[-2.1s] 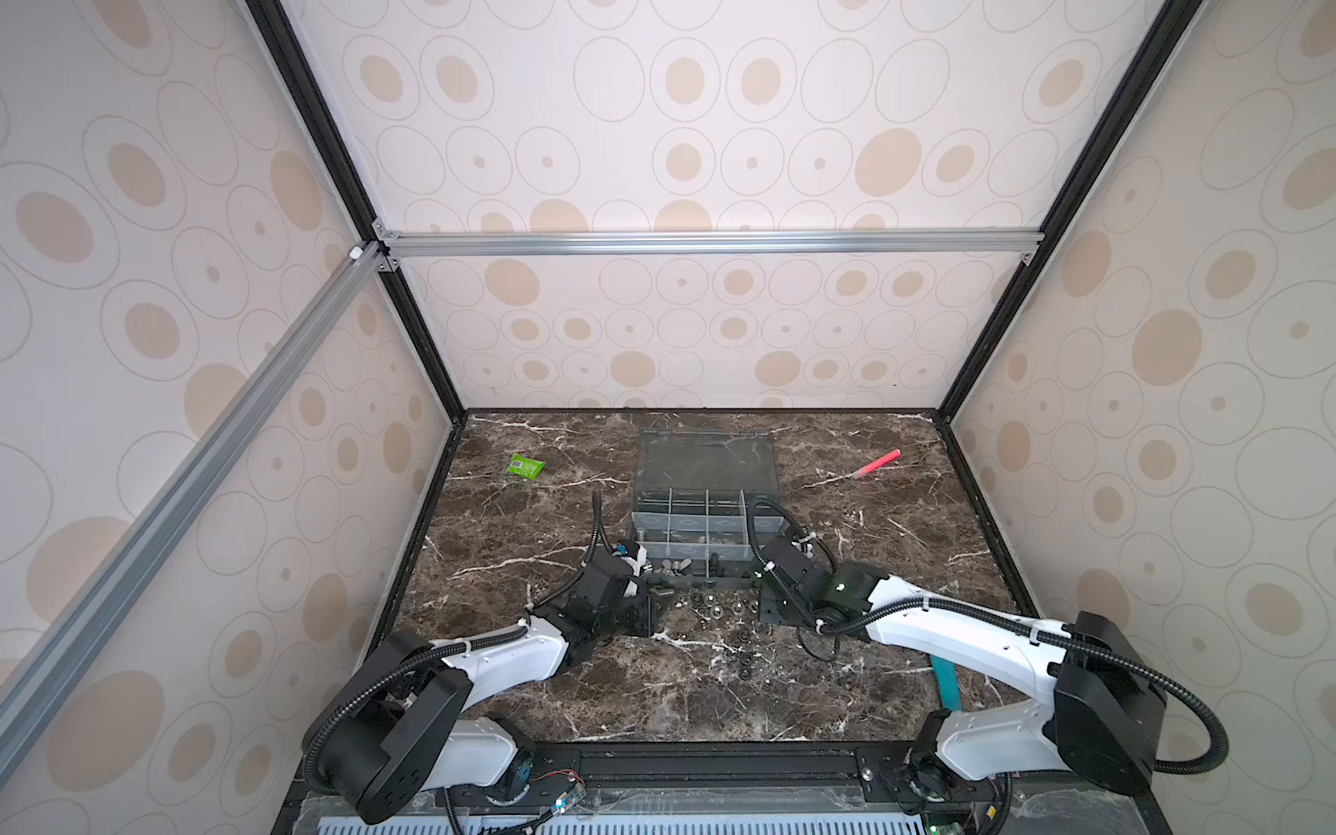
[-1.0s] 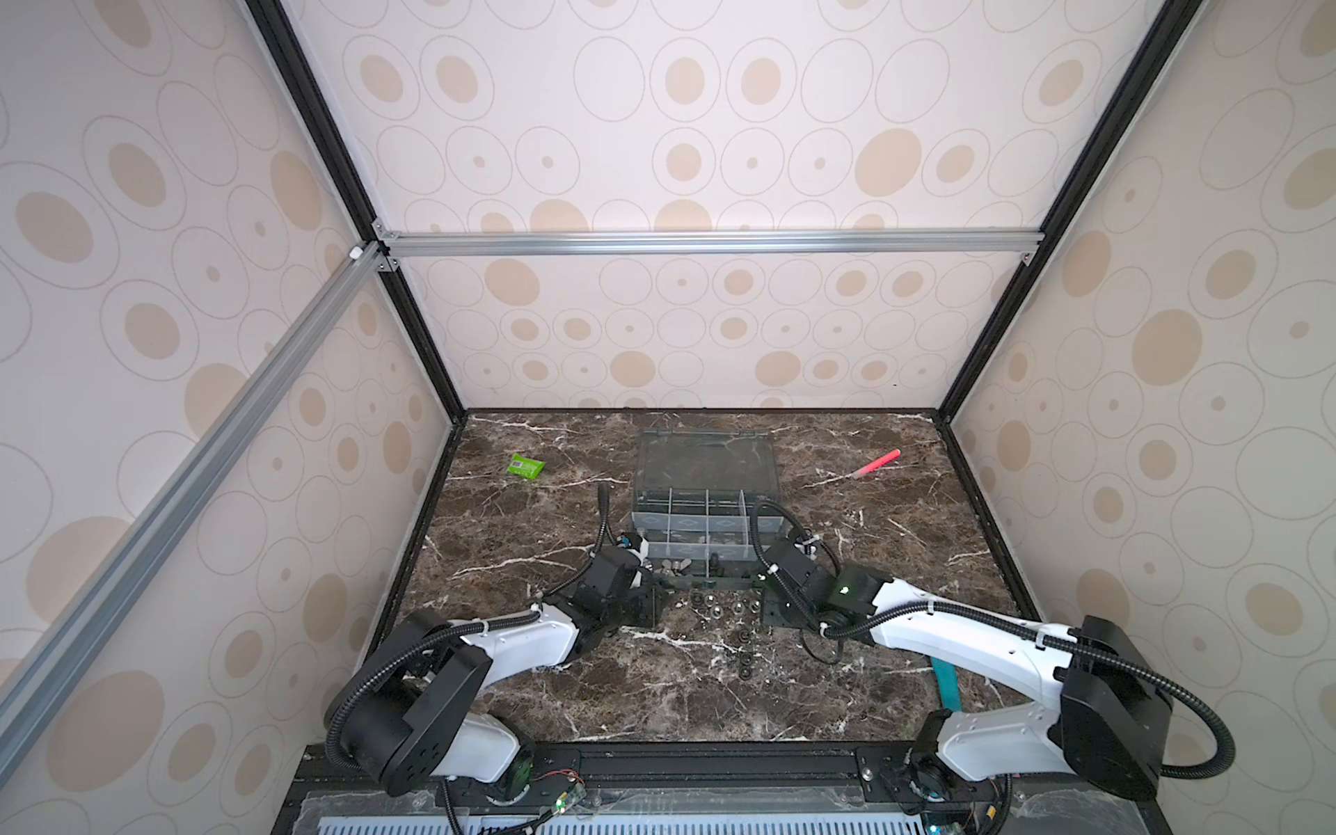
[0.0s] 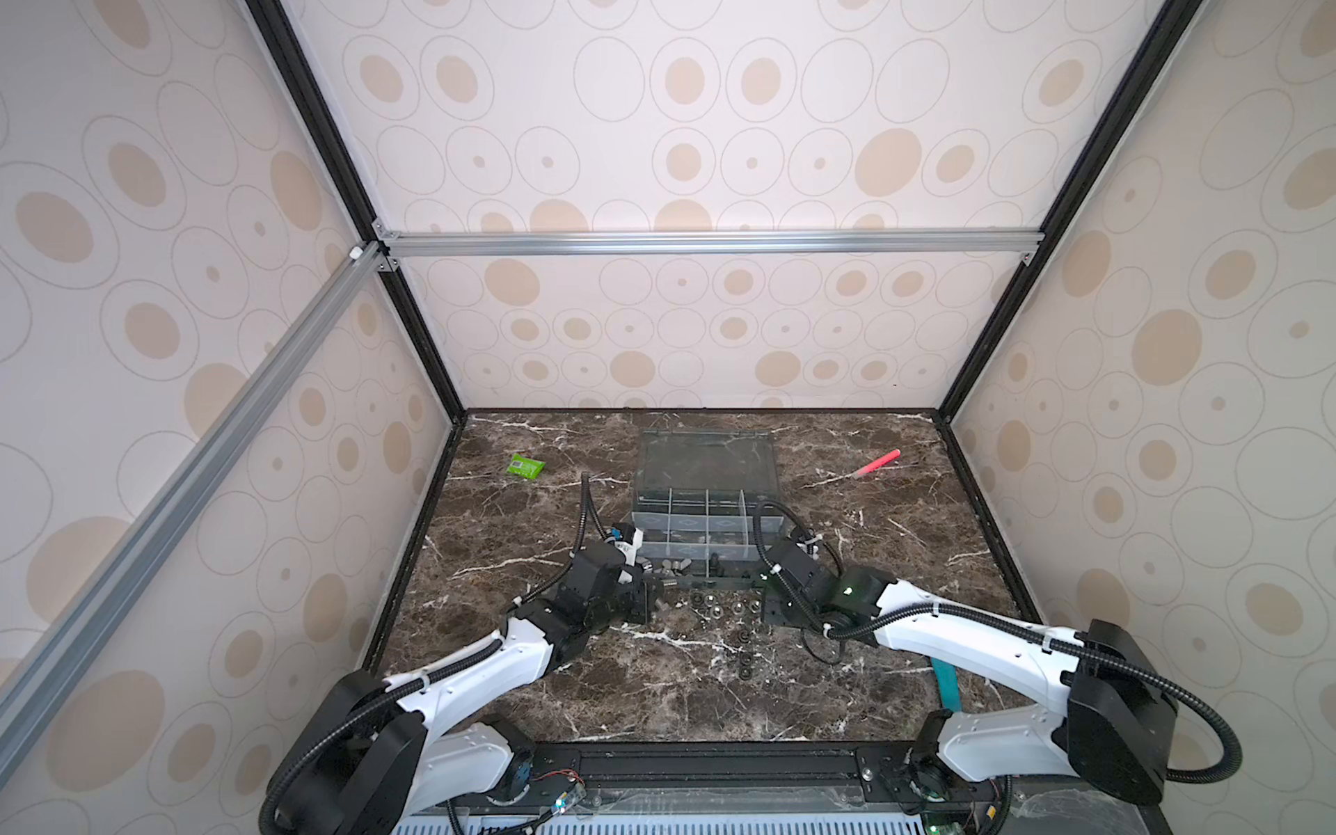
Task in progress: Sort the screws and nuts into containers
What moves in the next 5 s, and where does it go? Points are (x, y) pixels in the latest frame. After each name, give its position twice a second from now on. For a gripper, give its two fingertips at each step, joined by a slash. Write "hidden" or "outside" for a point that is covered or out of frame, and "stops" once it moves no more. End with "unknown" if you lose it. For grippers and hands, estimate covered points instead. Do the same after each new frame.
robot's left gripper: (650, 585)/(661, 587) (643, 527)/(654, 528) (639, 527)/(656, 528) (635, 527)/(654, 528) (623, 539)/(643, 539) (613, 547)/(633, 546) (604, 551)/(625, 549) (600, 561)/(622, 559) stops
robot's right gripper: (765, 599)/(792, 604) (768, 597)/(795, 601) (774, 598)/(802, 603) (777, 601)/(805, 606) (775, 601)/(803, 606) (762, 604)/(790, 608) (714, 596)/(740, 596) (666, 605)/(691, 601) (653, 615)/(675, 611) (653, 615)/(665, 613) (650, 620)/(661, 617)

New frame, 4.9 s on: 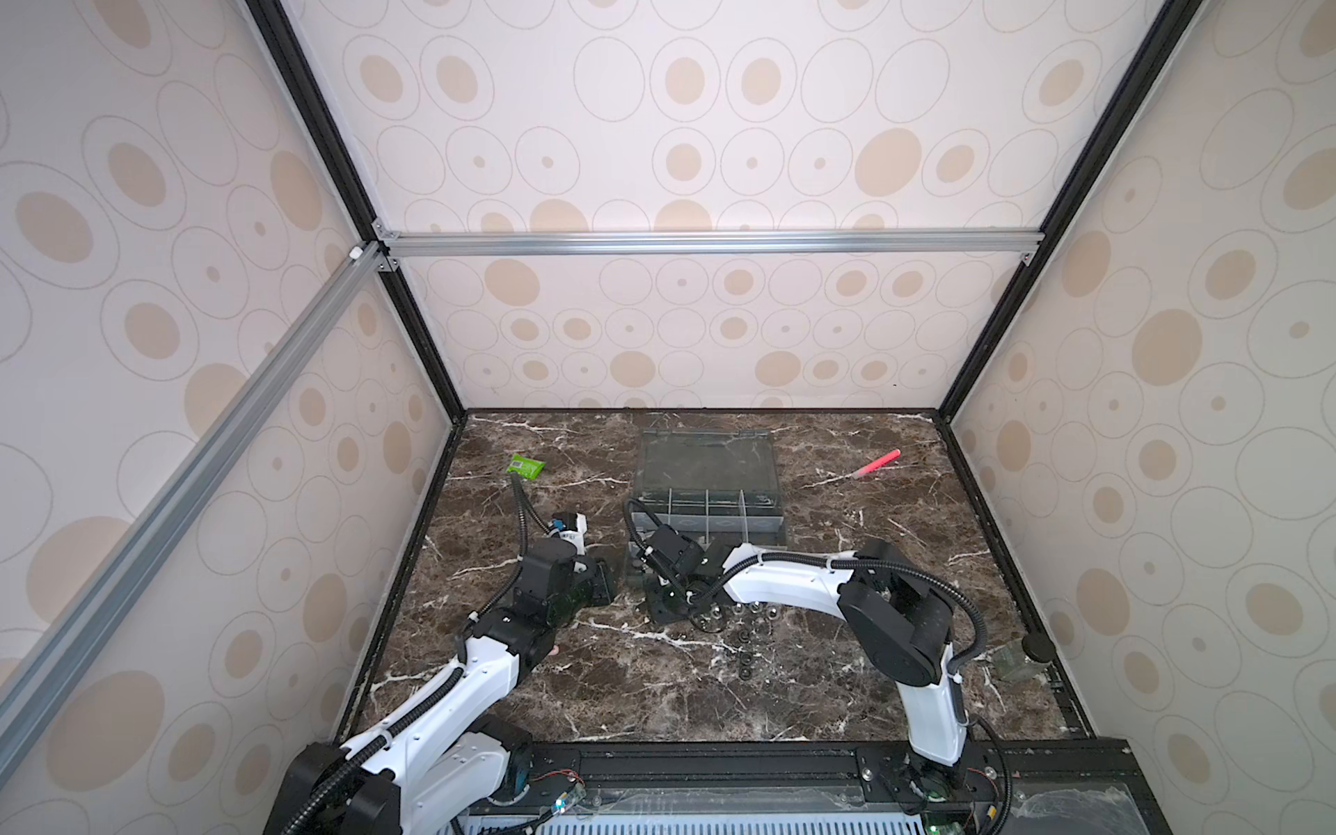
robot's right gripper: (652, 616)/(664, 614) (646, 626)/(658, 623) (638, 529)/(650, 527) (645, 536)/(657, 535) (641, 533)/(662, 530) (646, 536)/(668, 533) (653, 536)/(675, 534) (670, 538)/(693, 537) (735, 578)/(759, 579) (759, 596)/(784, 599) (748, 625)/(773, 624)

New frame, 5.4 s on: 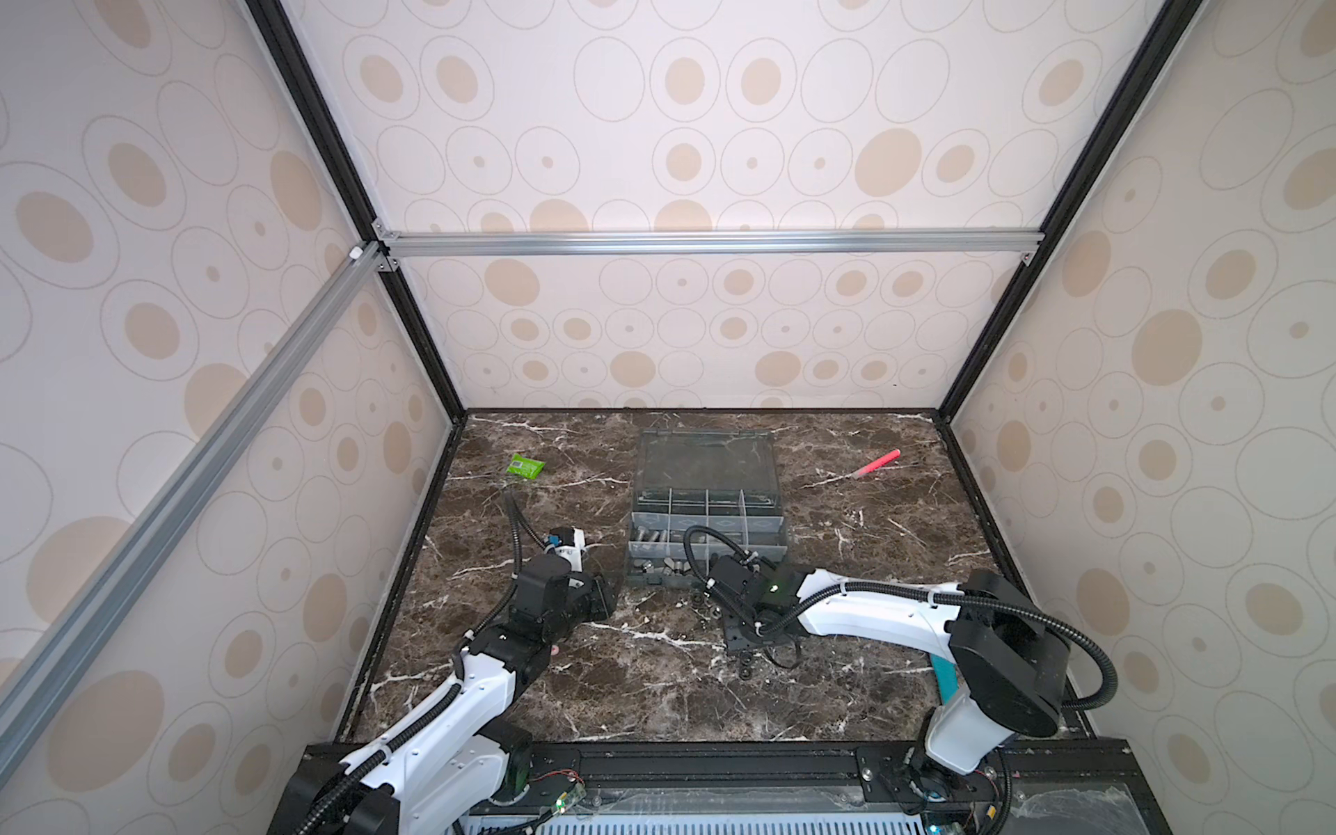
robot's left gripper: (603, 580)/(622, 577) (604, 578)/(623, 575) (604, 581)/(622, 578) (603, 582)/(622, 579) (603, 582)/(621, 579) (603, 582)/(621, 579) (604, 584)/(622, 581) (605, 581)/(623, 578) (622, 590)/(639, 589) (661, 604)/(680, 608) (703, 618)/(722, 628)
robot's right gripper: (734, 634)/(758, 631) (734, 638)/(756, 635) (735, 639)/(752, 636) (737, 637)/(749, 635) (703, 570)/(714, 568) (684, 529)/(694, 528) (678, 532)/(697, 530) (685, 530)/(705, 529) (717, 543)/(738, 542) (778, 584)/(801, 586) (804, 599)/(827, 604)

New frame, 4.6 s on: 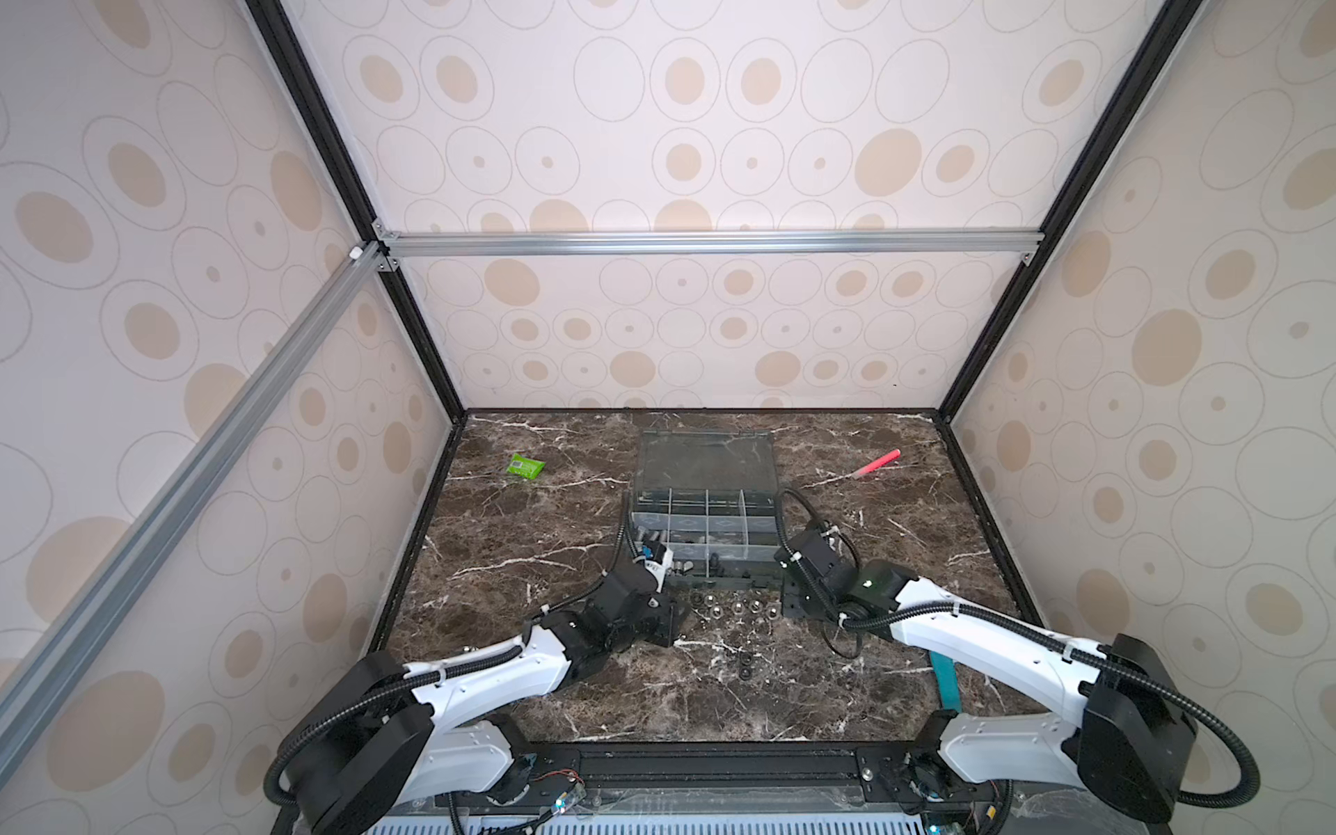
black nut: (745, 672) (745, 672) (745, 672) hidden hidden hidden hidden hidden hidden hidden (685, 536)
robot's left gripper: (671, 604)/(690, 610) (706, 624)/(725, 636) (735, 639)/(753, 654) (746, 650)/(763, 666) (744, 650)/(757, 663) (743, 649)/(751, 657) (722, 597)/(731, 603) (687, 505)/(696, 509) (680, 509)/(704, 517) (655, 490)/(694, 500) (591, 506)/(641, 510)
robot's right gripper: (787, 592)/(809, 595) (808, 602)/(832, 606) (824, 608)/(848, 614) (830, 613)/(854, 620) (832, 618)/(856, 625) (831, 618)/(855, 625) (830, 618)/(855, 625) (831, 617)/(856, 624) (833, 618)/(857, 625) (832, 619)/(856, 626) (806, 617)/(831, 621)

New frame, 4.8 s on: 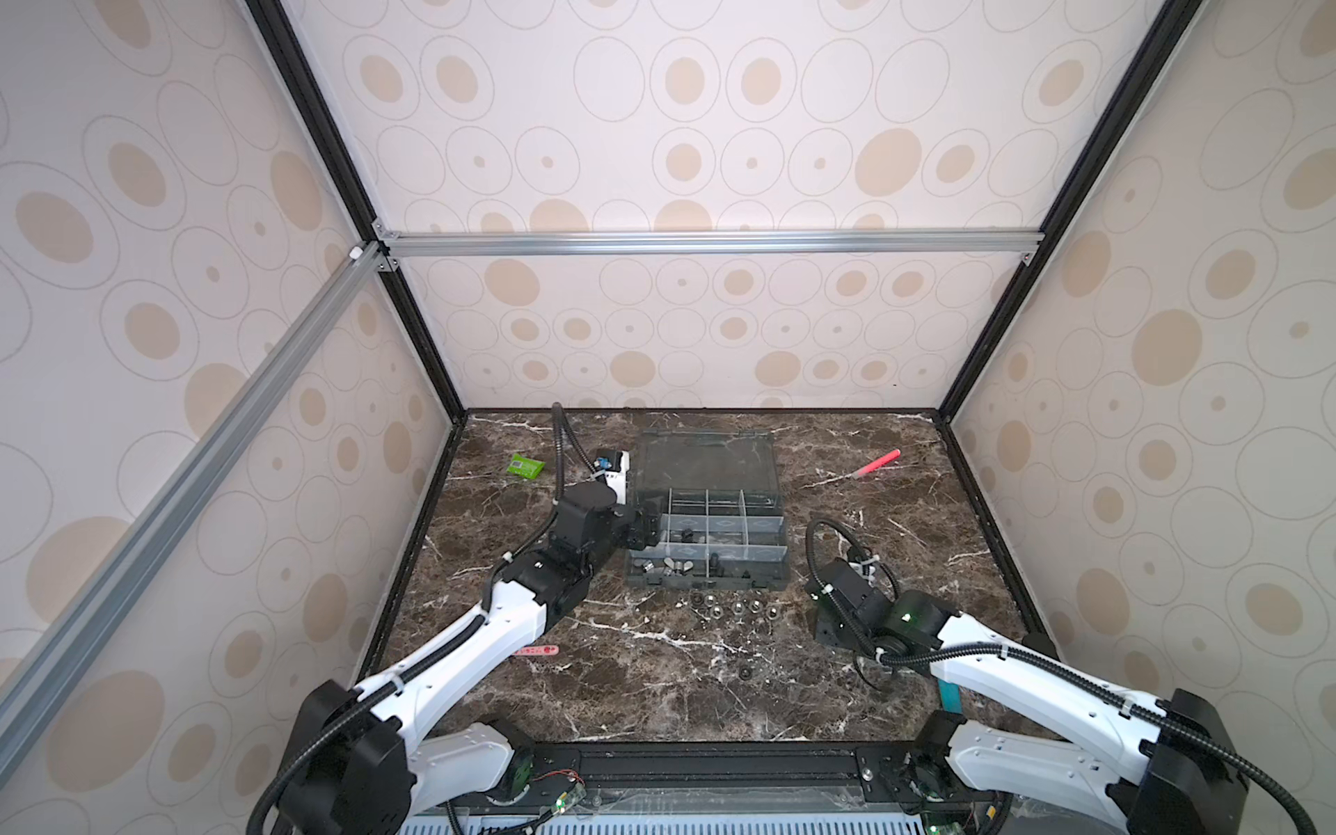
robot's left gripper: (615, 494)/(661, 500) (560, 529)/(614, 527) (547, 551)/(599, 543) (546, 553)/(599, 544) (547, 554)/(599, 545) (548, 555)/(600, 547) (546, 558)/(598, 549) (553, 562)/(603, 554) (554, 564)/(604, 556) stops
robot's right gripper: (822, 616)/(846, 622) (776, 622)/(801, 623) (737, 662)/(763, 657) (734, 671)/(760, 665) (733, 673)/(753, 668) (738, 676)/(751, 672) (725, 655)/(736, 652) (680, 521)/(691, 519) (681, 524)/(701, 520) stops

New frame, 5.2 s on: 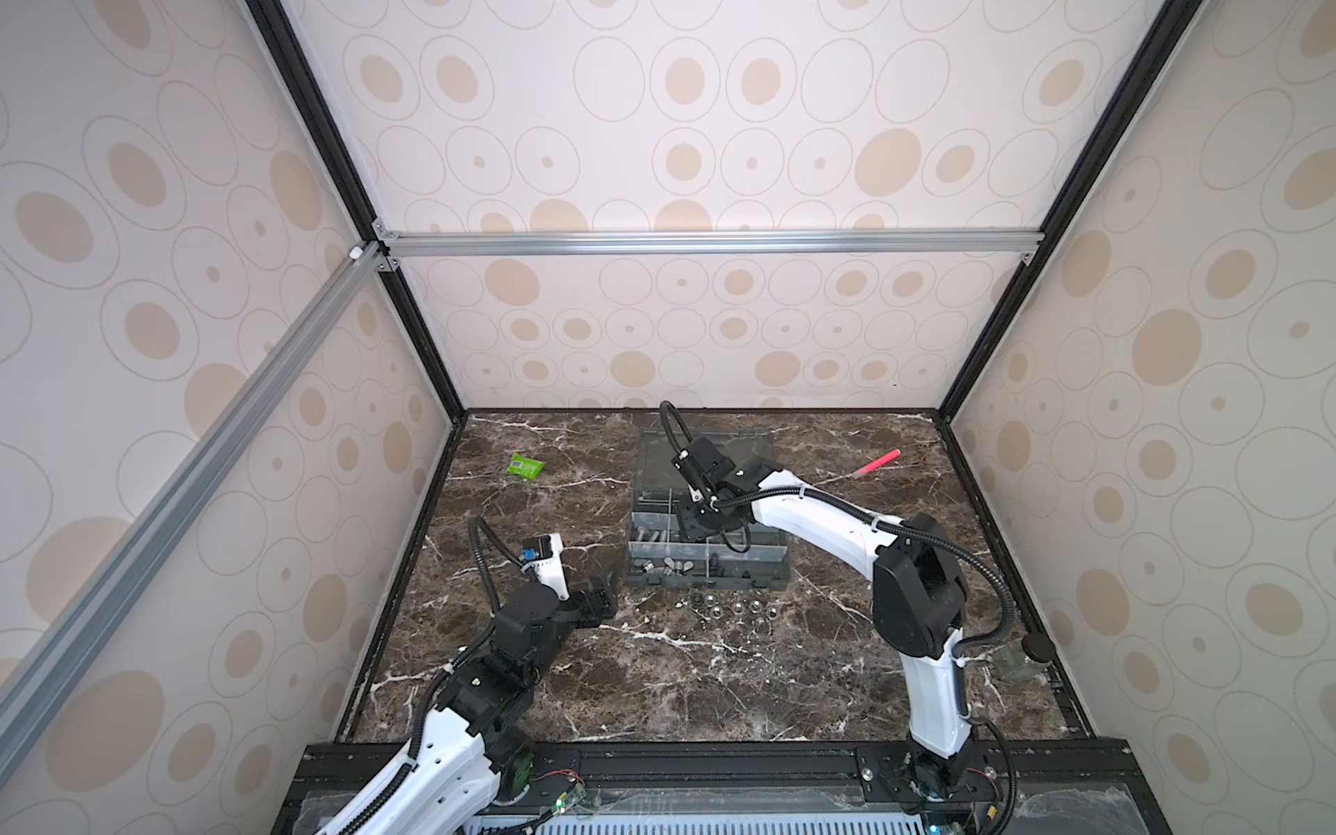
robot's left gripper: (571, 571)/(616, 566) (601, 587)/(637, 585) (629, 609)/(663, 612) (670, 595)/(702, 600) (683, 601)/(709, 605) (684, 601)/(704, 603) (685, 597)/(702, 598) (686, 598)/(697, 600) (683, 606)/(695, 608) stops
robot's right gripper: (681, 529)/(710, 523) (710, 536)/(740, 531) (752, 560)/(785, 559) (780, 579)/(814, 581) (793, 591)/(828, 594) (794, 592)/(829, 596) (797, 597)/(832, 601) stops

